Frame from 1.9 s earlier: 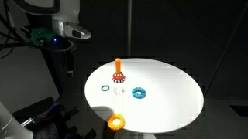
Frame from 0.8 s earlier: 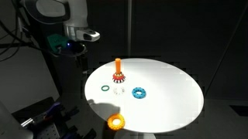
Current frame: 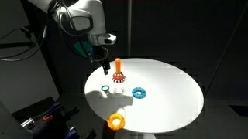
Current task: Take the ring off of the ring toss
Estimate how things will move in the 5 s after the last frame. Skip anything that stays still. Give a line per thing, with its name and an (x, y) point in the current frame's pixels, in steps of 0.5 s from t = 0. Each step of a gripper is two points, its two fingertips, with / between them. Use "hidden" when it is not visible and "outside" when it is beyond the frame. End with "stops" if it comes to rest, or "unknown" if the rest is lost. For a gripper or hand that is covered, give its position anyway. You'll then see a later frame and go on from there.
gripper: (106, 75)/(100, 68) (116, 73)/(110, 67) (116, 74)/(110, 68) (117, 75)/(111, 68) (118, 77)/(111, 71) (121, 77)/(113, 73) (122, 76)/(114, 72) (122, 76)/(115, 73) (122, 74)/(118, 73) (121, 73)/(121, 73) (124, 74)/(119, 72)

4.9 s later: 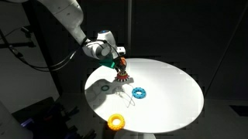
small black and white ring: (122, 73) (122, 73) (122, 73) (122, 73) (122, 73) (123, 72) (124, 71) (125, 67) (125, 61) (125, 56) (127, 55)
gripper: (123, 74)/(119, 72) (125, 74)/(117, 71) (126, 75)/(118, 72) (126, 75)/(119, 72) (126, 75)/(119, 72) (126, 74)/(120, 72) (127, 73)/(121, 72) (128, 71)/(122, 69) (128, 64)/(123, 62) (127, 57)/(122, 54) (129, 57)/(124, 54)

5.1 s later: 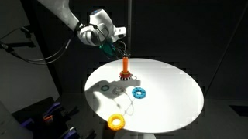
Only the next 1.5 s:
small black and white ring: (127, 56) (127, 62) (137, 81) (132, 81)
gripper: (129, 58)/(124, 55) (127, 63)/(120, 59) (118, 67)/(112, 62) (114, 67)/(108, 62)

